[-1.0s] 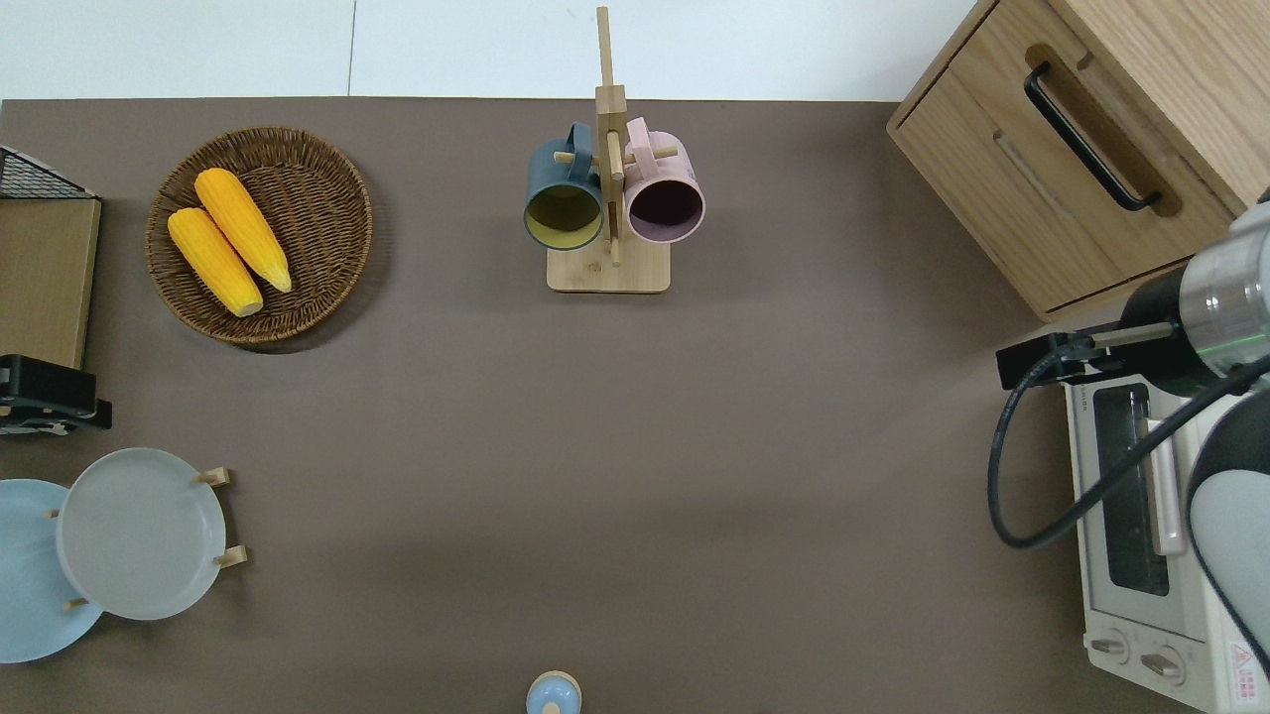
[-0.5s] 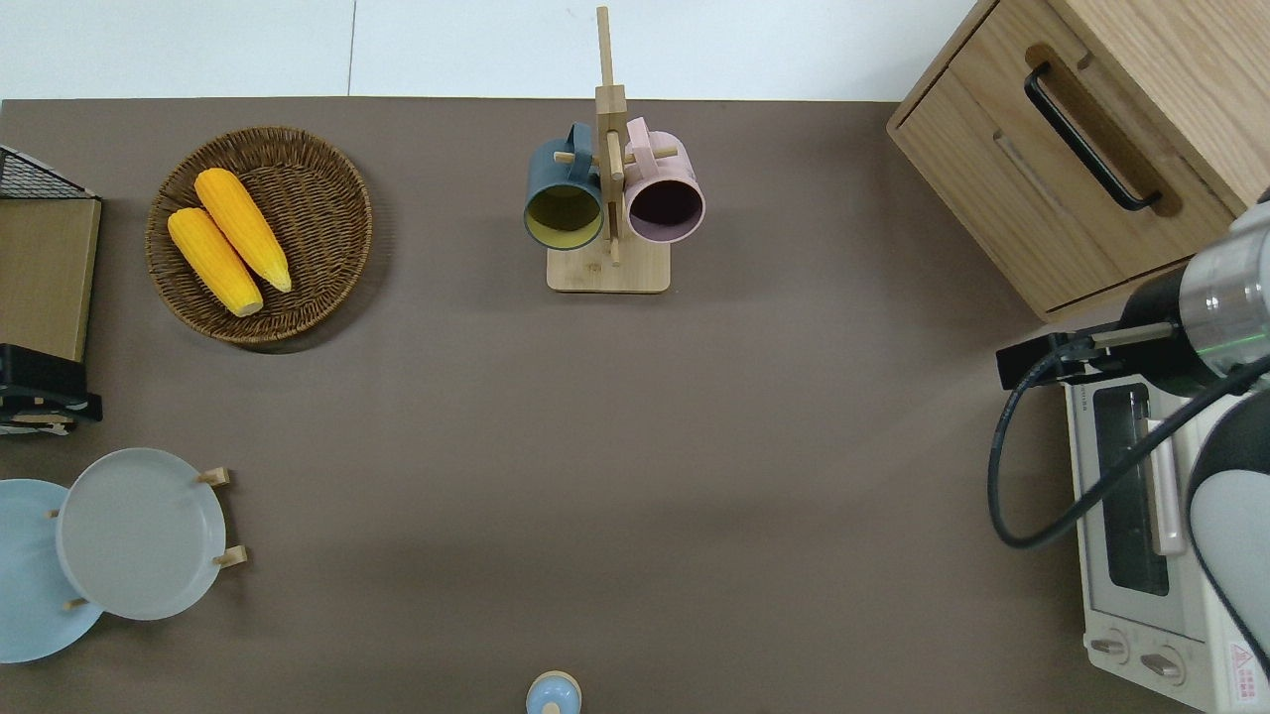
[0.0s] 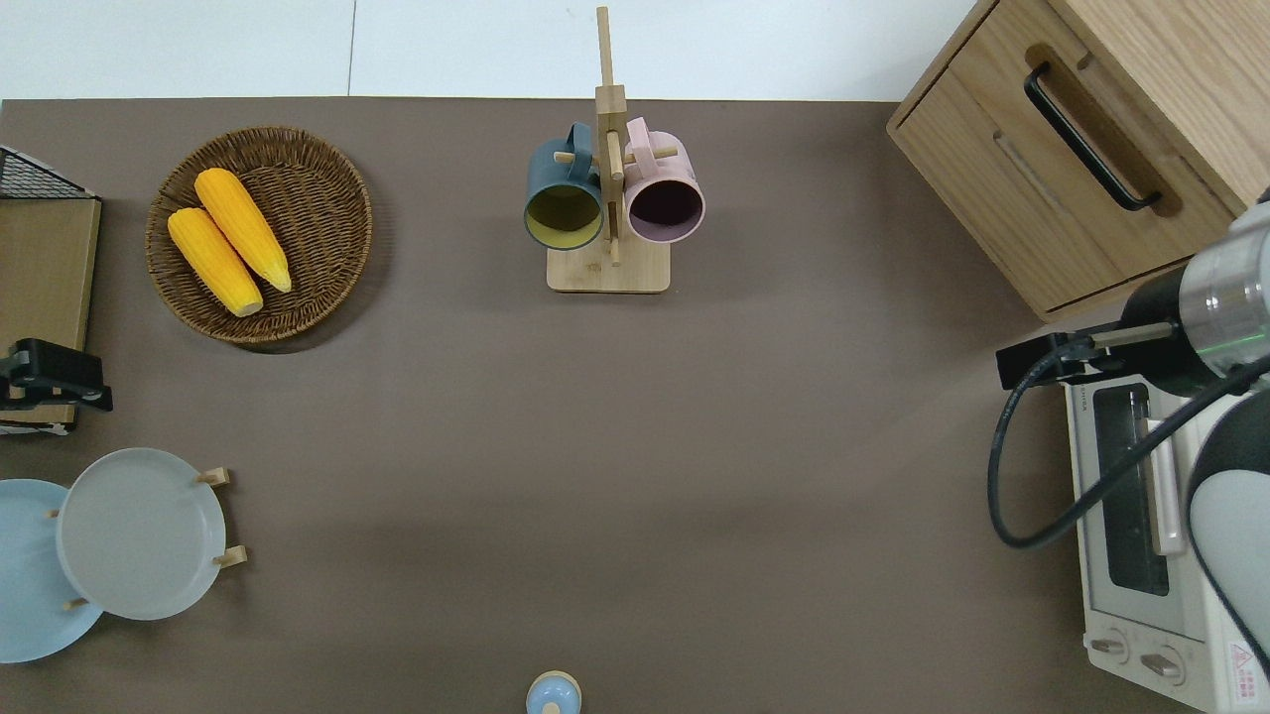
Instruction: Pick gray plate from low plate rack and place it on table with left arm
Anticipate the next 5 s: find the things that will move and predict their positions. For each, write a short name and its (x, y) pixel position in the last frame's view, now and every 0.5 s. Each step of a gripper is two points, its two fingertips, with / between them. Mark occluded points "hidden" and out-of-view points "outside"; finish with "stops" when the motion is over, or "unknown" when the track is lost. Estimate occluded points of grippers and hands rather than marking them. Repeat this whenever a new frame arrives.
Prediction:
gray plate: (141, 534) (141, 534) (141, 534) (141, 534) (142, 534) (141, 533) (132, 529) (130, 520) (162, 501) (219, 475) (277, 477)
left gripper: (109, 397)/(69, 426) (143, 425)/(127, 449) (153, 469)/(134, 494) (160, 506)/(137, 532) (147, 514)/(128, 535) (135, 513)/(123, 527) (127, 510)/(116, 524) (117, 501)/(108, 515) (131, 491)/(125, 504) (167, 490)/(166, 501) (226, 495)/(225, 506)

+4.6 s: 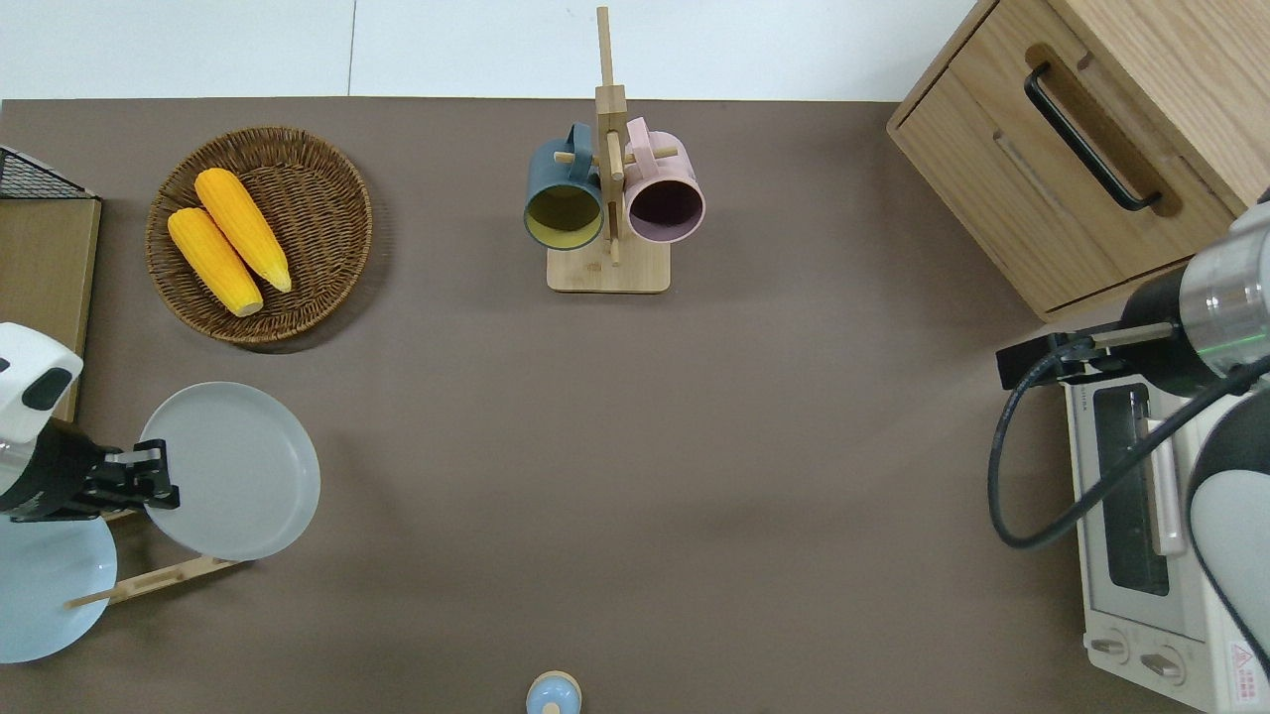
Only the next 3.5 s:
gray plate: (230, 470) (289, 479) (347, 489) (364, 498) (381, 501) stops
left gripper: (175, 490)/(175, 500) (239, 496)/(238, 507) (303, 503)/(301, 515) (323, 511)/(321, 524) (348, 508)/(346, 527) (280, 479)/(277, 501) (198, 446)/(193, 470) (151, 433)/(143, 451)

